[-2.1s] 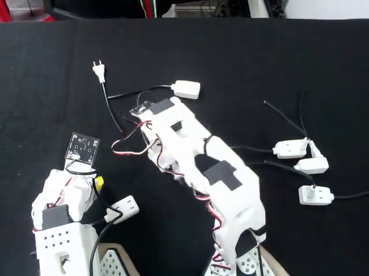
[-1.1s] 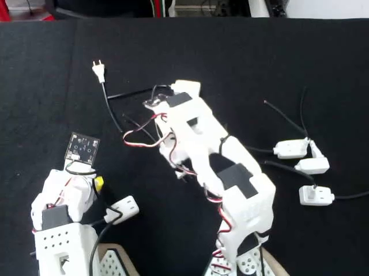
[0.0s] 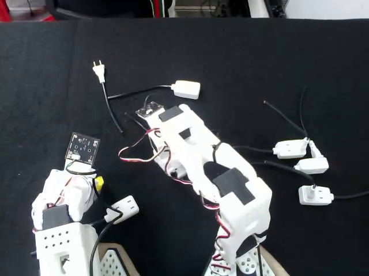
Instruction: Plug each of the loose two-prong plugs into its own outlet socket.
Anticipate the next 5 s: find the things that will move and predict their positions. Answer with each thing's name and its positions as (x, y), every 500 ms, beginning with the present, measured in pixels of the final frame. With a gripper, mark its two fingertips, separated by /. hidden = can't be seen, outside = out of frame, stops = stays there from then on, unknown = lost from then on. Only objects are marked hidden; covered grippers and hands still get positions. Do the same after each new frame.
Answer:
right gripper: (174, 175)/(188, 167) (173, 175)/(186, 166) (172, 178)/(185, 169) (172, 178)/(184, 169) (178, 171)/(191, 163) (180, 171)/(193, 163) (179, 172)/(193, 164) (183, 176)/(195, 167) (184, 166)/(197, 157) (173, 173)/(186, 164) (164, 180)/(177, 171)

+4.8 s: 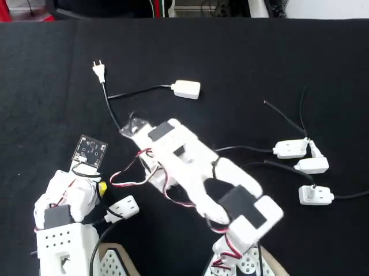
white two-prong plug: hidden (173, 179) (172, 179) (172, 180) (174, 178) (177, 175) (175, 176) (176, 176) (179, 175) stops
right gripper: (164, 181)/(177, 171) (163, 179)/(176, 169) (163, 179)/(177, 170) (164, 182)/(178, 173) (168, 180)/(181, 171) (171, 176)/(184, 167) (168, 176)/(181, 168) (168, 176)/(181, 168) (171, 175)/(184, 166) (174, 174)/(187, 165) (174, 176)/(187, 167)

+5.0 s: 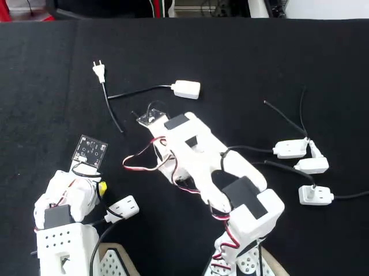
white two-prong plug: (180, 174) (180, 174) (182, 175) (182, 172) (182, 171) (186, 173) (181, 175) (181, 178) (181, 179) (176, 180) (175, 181)
right gripper: (174, 176)/(187, 167) (171, 177)/(184, 168) (175, 181)/(188, 172) (175, 176)/(189, 167) (176, 174)/(190, 166) (174, 171)/(188, 162) (172, 179)/(186, 171) (169, 179)/(182, 170) (167, 180)/(180, 171) (164, 183)/(178, 174) (164, 184)/(178, 175)

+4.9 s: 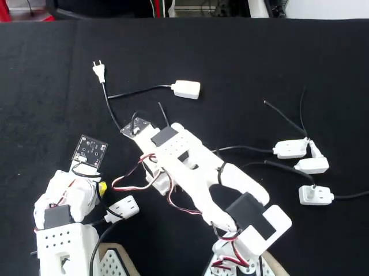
white two-prong plug: (175, 180) (174, 184) (176, 180) (187, 181) (197, 185) (197, 186) (197, 189) (195, 192) (189, 186) (163, 160) (145, 141)
left gripper: (96, 183)/(104, 185) (96, 183)/(104, 185) (96, 183)/(104, 185) (96, 183)/(104, 185) (97, 184)/(104, 186) (97, 184)/(104, 186) (97, 184)/(104, 186) (97, 184)/(104, 186) (97, 184)/(105, 186) (99, 183)/(107, 185) (106, 175)/(117, 177)
right gripper: (163, 183)/(177, 174) (167, 186)/(180, 177) (171, 183)/(184, 174) (180, 183)/(193, 174) (190, 185)/(201, 178) (191, 182)/(200, 177) (191, 185)/(200, 180) (188, 188)/(198, 183) (183, 183)/(192, 178) (158, 160)/(167, 155) (139, 143)/(149, 138)

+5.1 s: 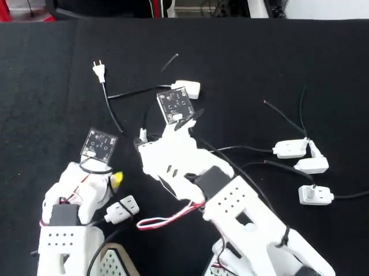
white two-prong plug: (144, 139) (138, 153) (137, 156) (145, 153) (169, 143) (189, 135) (195, 133) (195, 134) (197, 133) (210, 127) (202, 131)
white outlet socket: (123, 209) (123, 209) (123, 209) (123, 209) (123, 209) (123, 209) (123, 210) (122, 211) (124, 207) (135, 184) (141, 171)
left gripper: (108, 171)/(121, 174) (122, 167)/(135, 172) (118, 163)/(142, 162) (111, 164)/(136, 163) (109, 179)/(129, 190) (112, 193)/(126, 212) (115, 199)/(126, 217) (116, 202)/(126, 220) (120, 199)/(130, 216) (131, 176)/(146, 187) (127, 164)/(147, 175)
right gripper: (137, 142)/(148, 137) (131, 156)/(142, 149) (129, 156)/(142, 151) (137, 154)/(150, 148) (161, 144)/(174, 140) (181, 137)/(194, 134) (187, 135)/(200, 133) (186, 135)/(200, 133) (189, 134)/(202, 132) (202, 128)/(215, 127) (194, 132)/(208, 130)

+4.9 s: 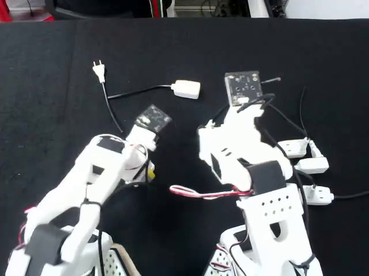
white two-prong plug: (209, 127) (177, 146) (153, 160) (146, 165) (144, 165) (143, 163) (145, 160) (148, 156) (145, 158) (142, 161) (140, 165)
white outlet socket: (141, 171) (140, 171) (140, 171) (139, 171) (139, 171) (139, 171) (139, 171) (139, 171) (138, 172) (137, 174) (134, 178)
left gripper: (135, 163)/(153, 176) (97, 165)/(122, 170) (82, 176)/(105, 179) (83, 181)/(104, 186) (85, 183)/(104, 188) stops
right gripper: (200, 128)/(214, 126) (170, 148)/(182, 144) (146, 163)/(158, 157) (139, 168)/(150, 161) (138, 170)/(149, 162) (137, 166)/(147, 160) (139, 161)/(150, 156) (142, 157)/(153, 152) (139, 160)/(150, 154) (137, 163)/(147, 157) (134, 167)/(144, 161)

